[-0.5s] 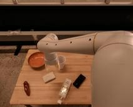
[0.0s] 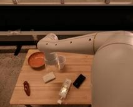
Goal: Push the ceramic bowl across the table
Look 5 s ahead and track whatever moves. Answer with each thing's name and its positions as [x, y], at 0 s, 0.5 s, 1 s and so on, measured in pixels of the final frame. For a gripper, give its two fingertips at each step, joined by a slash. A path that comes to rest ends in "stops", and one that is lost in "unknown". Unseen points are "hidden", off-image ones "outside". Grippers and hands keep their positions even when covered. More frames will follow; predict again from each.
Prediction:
orange ceramic bowl: [38, 60] [38, 60] [38, 60] [38, 60] [38, 60] [38, 60] [38, 60] [38, 60] [38, 60] [37, 61] [36, 63]
robot's right gripper: [47, 70]/[60, 69] [47, 70]/[60, 69] [47, 70]/[60, 69] [47, 70]/[60, 69] [46, 69]/[59, 67] [34, 62]/[47, 60] [27, 57]/[39, 54] [27, 59]/[38, 57] [32, 61]/[42, 59] [33, 65]/[43, 62] [31, 71]/[42, 67]

